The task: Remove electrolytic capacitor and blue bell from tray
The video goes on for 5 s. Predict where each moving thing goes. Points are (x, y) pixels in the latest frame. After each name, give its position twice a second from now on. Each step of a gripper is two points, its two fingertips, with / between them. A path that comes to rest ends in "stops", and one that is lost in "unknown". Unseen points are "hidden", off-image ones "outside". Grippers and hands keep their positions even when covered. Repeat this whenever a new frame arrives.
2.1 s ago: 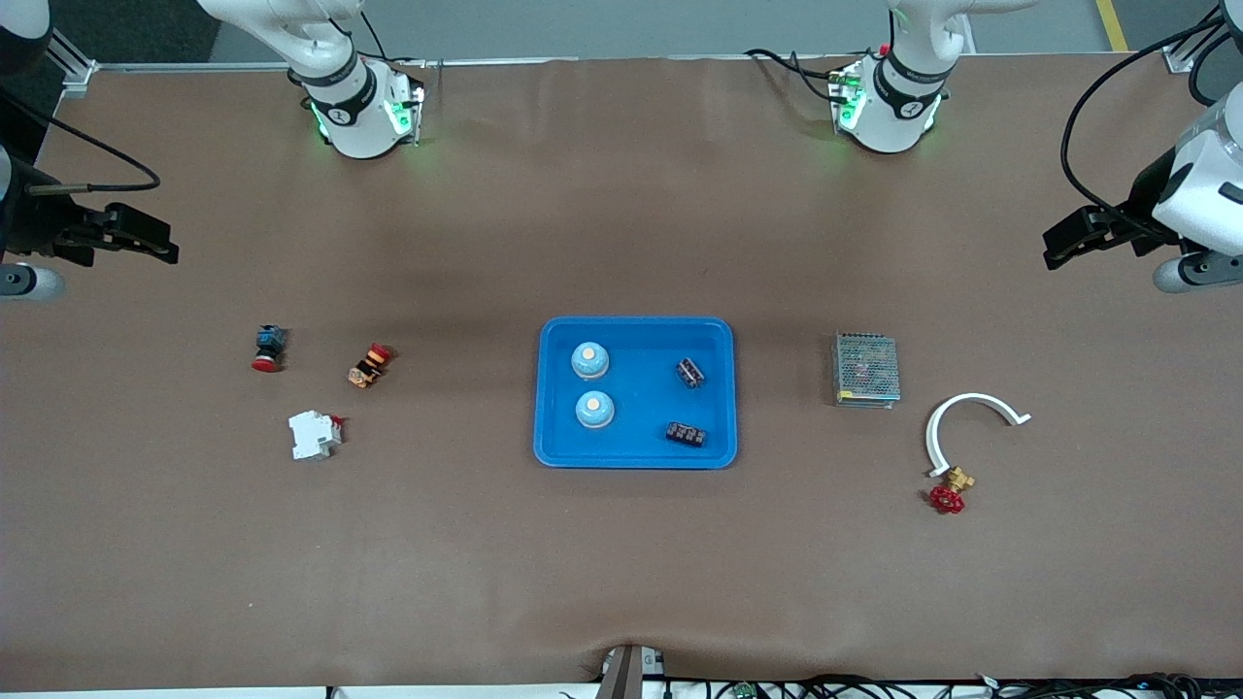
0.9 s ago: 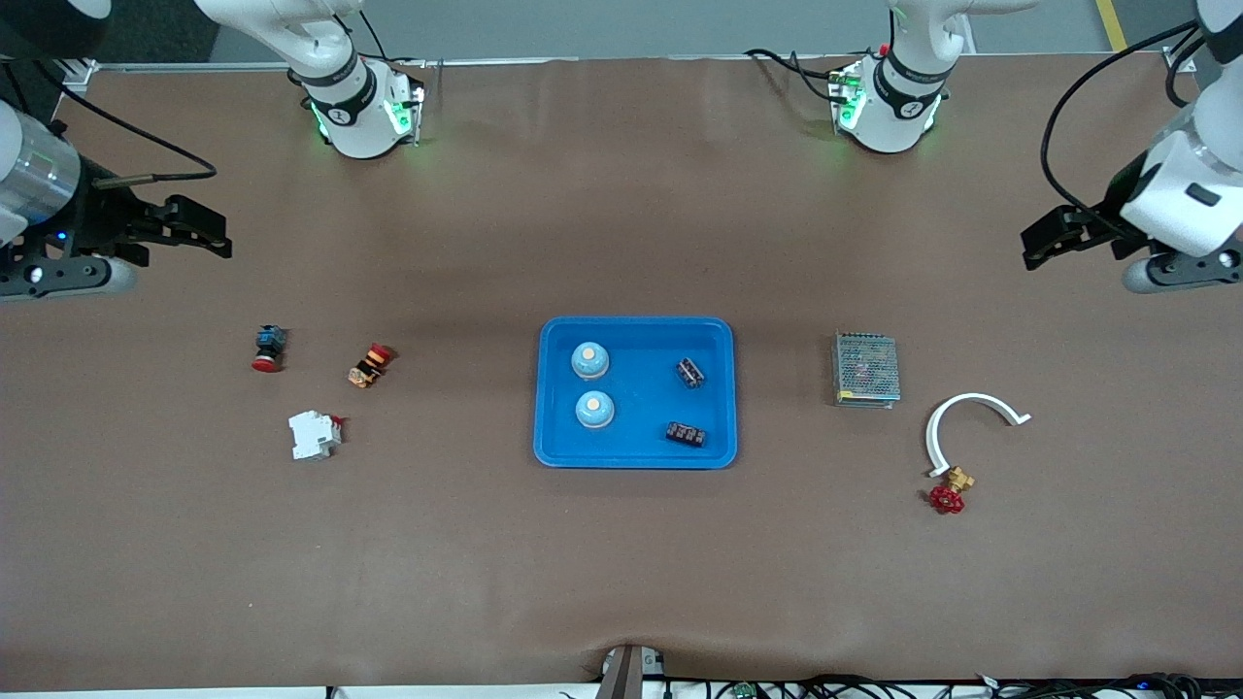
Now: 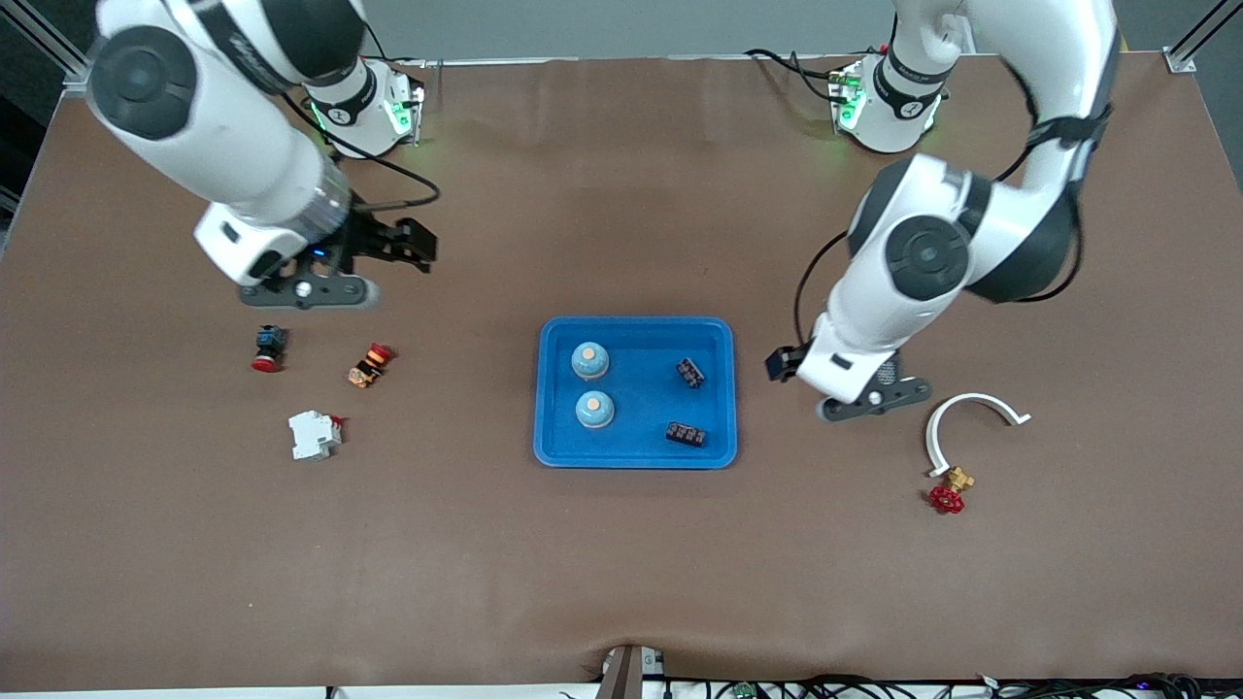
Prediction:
blue bell: (588, 359) (588, 359) (588, 359) (588, 359) (588, 359) hidden hidden hidden hidden hidden (497, 373)
short black electrolytic capacitor: (689, 371) (689, 371) hidden hidden hidden hidden hidden hidden (932, 361) (932, 361) hidden
robot's left gripper: (785, 375)/(846, 361) (704, 397)/(753, 374) (674, 389)/(708, 366) (679, 380)/(694, 369) (700, 388)/(715, 376) (822, 390)/(839, 379) (929, 375)/(946, 364) (930, 369)/(946, 359) (922, 370)/(941, 359) (924, 392)/(967, 367) (893, 411)/(937, 380)
robot's right gripper: (352, 266)/(423, 264) (463, 309)/(528, 308) (517, 350)/(575, 348) (548, 359)/(602, 355) (556, 360)/(608, 356) (562, 362)/(612, 358) (566, 361)/(615, 356) (569, 362)/(612, 358) (574, 363)/(608, 359) (564, 354)/(600, 351) (476, 368)/(516, 358)

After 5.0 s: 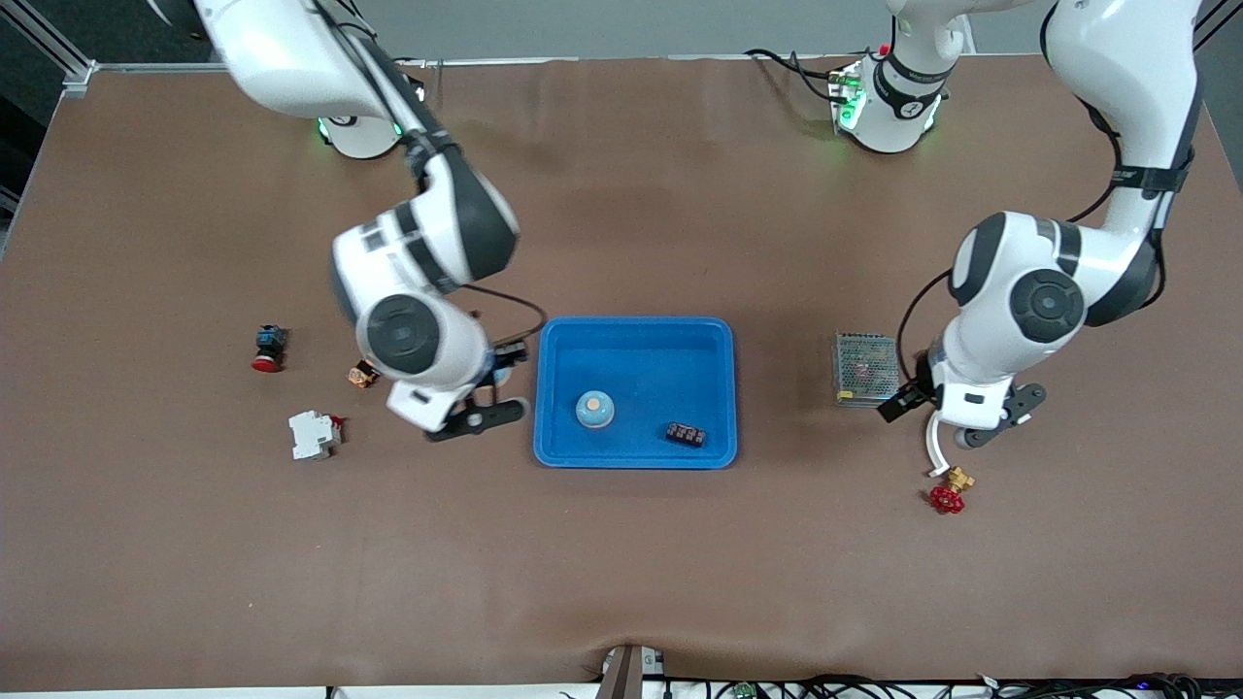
blue bell: (497, 373) (360, 410) (254, 451) (231, 472) (240, 464) (248, 456) stops
longer dark electrolytic capacitor: (686, 433) (686, 433) (686, 433) (686, 433) (686, 433) (686, 433) (687, 434) (705, 437) (771, 441) (853, 449) (946, 446)
robot's left gripper: (891, 412)/(935, 380) (788, 435)/(821, 394) (717, 448)/(739, 401) (684, 445)/(697, 404) (677, 444)/(686, 410) (676, 445)/(684, 411) (678, 438)/(681, 421) (691, 446)/(696, 429) (770, 446)/(780, 428) (846, 452)/(859, 436) (938, 443)/(953, 429)
robot's right gripper: (473, 369)/(513, 358) (335, 416)/(372, 391) (229, 472)/(260, 435) (214, 494)/(236, 456) (228, 486)/(246, 450) (239, 469)/(255, 435) (238, 478)/(262, 430) (222, 471)/(254, 419) (281, 413)/(337, 374) (419, 345)/(485, 336) (507, 356)/(568, 360)

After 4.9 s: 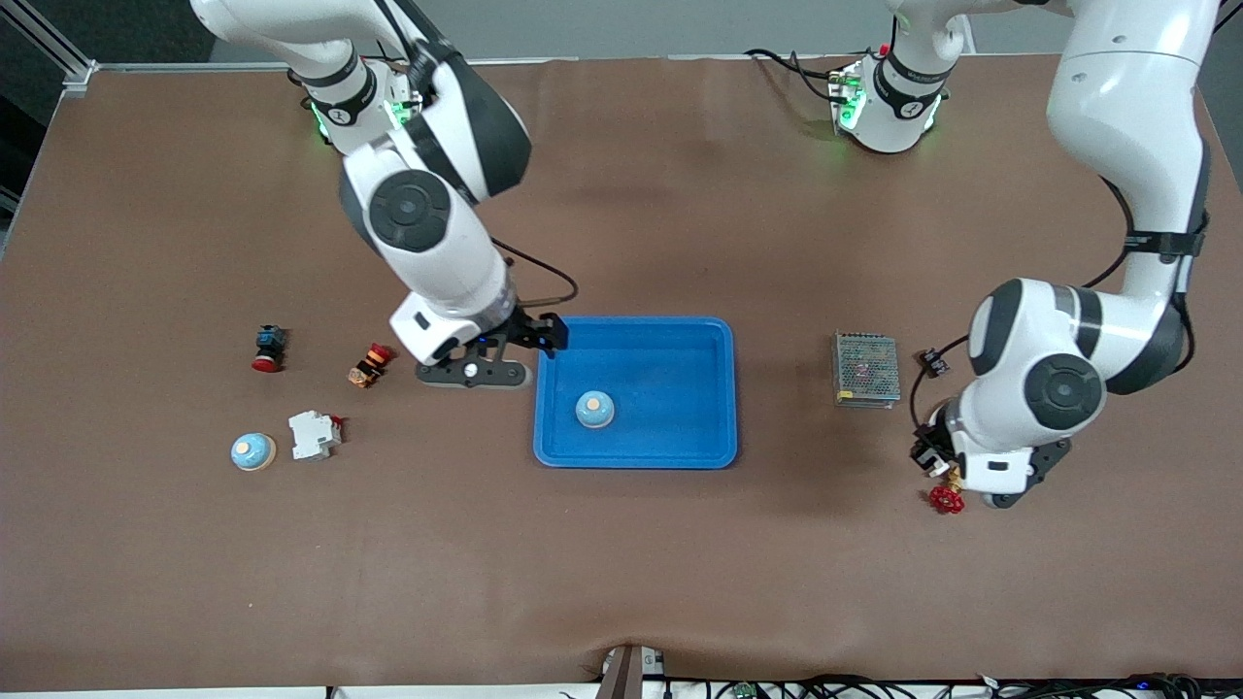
blue bell: (594, 408) (594, 408) hidden hidden hidden hidden hidden hidden hidden (334, 307) (307, 317)
longer dark electrolytic capacitor: (932, 450) (987, 433) (981, 436) stops
robot's left gripper: (919, 447)/(934, 433) (977, 431)/(992, 419) (969, 439)/(983, 428) (967, 443)/(984, 430) (987, 466)/(1031, 438) (1037, 463)/(1091, 437) (1054, 438)/(1120, 416) (1094, 408)/(1176, 396) (1083, 350)/(1170, 340) (1084, 285)/(1172, 277) (1073, 247)/(1157, 239)
robot's right gripper: (485, 349)/(547, 351) (546, 379)/(602, 385) (558, 403)/(610, 409) (565, 405)/(615, 411) (570, 403)/(619, 408) (575, 404)/(622, 408) (582, 408)/(617, 411) (575, 387)/(613, 388) (474, 350)/(519, 340) (341, 313)/(384, 293) (258, 323)/(295, 297)

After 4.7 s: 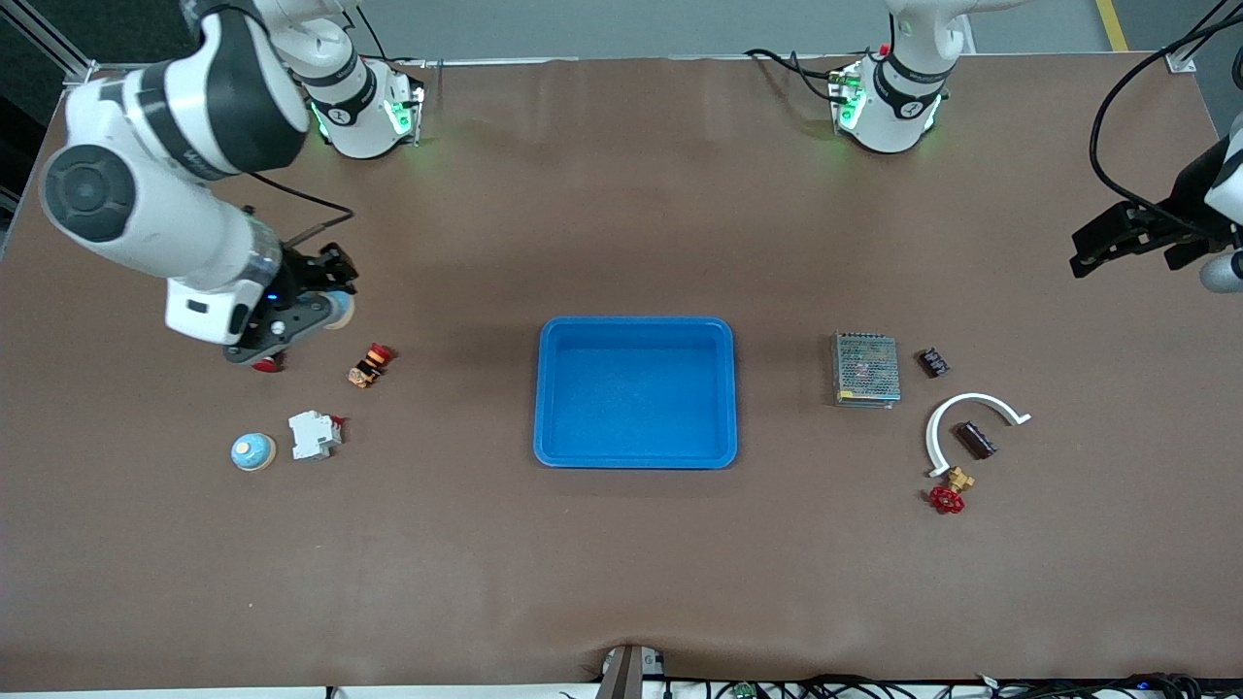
blue bell: (334, 307) (294, 322) (283, 332) (306, 337) (323, 347) stops
robot's left gripper: (1078, 270)/(1164, 262) (1070, 244)/(1155, 236) stops
robot's right gripper: (306, 311)/(347, 289) (245, 331)/(280, 305) (263, 339)/(296, 315) (287, 345)/(317, 322) (306, 355)/(334, 332) (313, 358)/(339, 336) (304, 364)/(342, 333) (315, 369)/(359, 341) (306, 348)/(362, 326) (216, 323)/(285, 304) (119, 282)/(196, 270)

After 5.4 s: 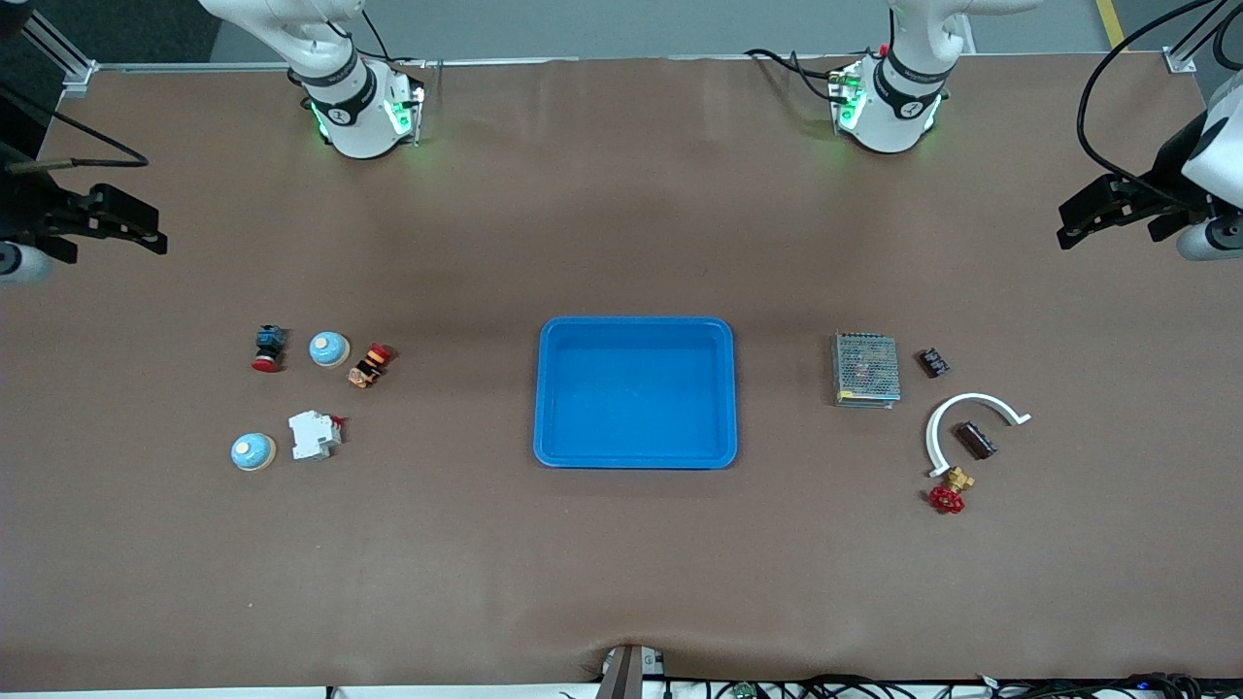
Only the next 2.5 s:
robot's right gripper: (80, 255)/(162, 247) (66, 239)/(147, 245) (58, 246)/(141, 249) stops

